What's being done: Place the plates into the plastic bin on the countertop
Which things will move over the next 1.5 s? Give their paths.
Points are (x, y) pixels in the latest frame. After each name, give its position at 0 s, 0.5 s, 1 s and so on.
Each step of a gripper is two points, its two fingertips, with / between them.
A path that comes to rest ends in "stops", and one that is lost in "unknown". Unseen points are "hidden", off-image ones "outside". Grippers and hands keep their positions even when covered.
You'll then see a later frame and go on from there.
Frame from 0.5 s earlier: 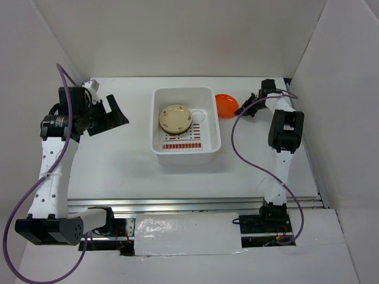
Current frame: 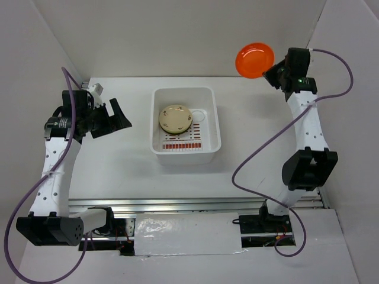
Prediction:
orange plate: (255, 60) (201, 85) (175, 104) (175, 117)
robot's left gripper: (112, 130)/(130, 124) (109, 129)/(128, 122) (104, 131)/(123, 124) (104, 132)/(124, 124)
robot's right gripper: (264, 75)/(264, 75) (210, 88)/(210, 88) (188, 107)/(188, 107) (178, 104)/(192, 111)

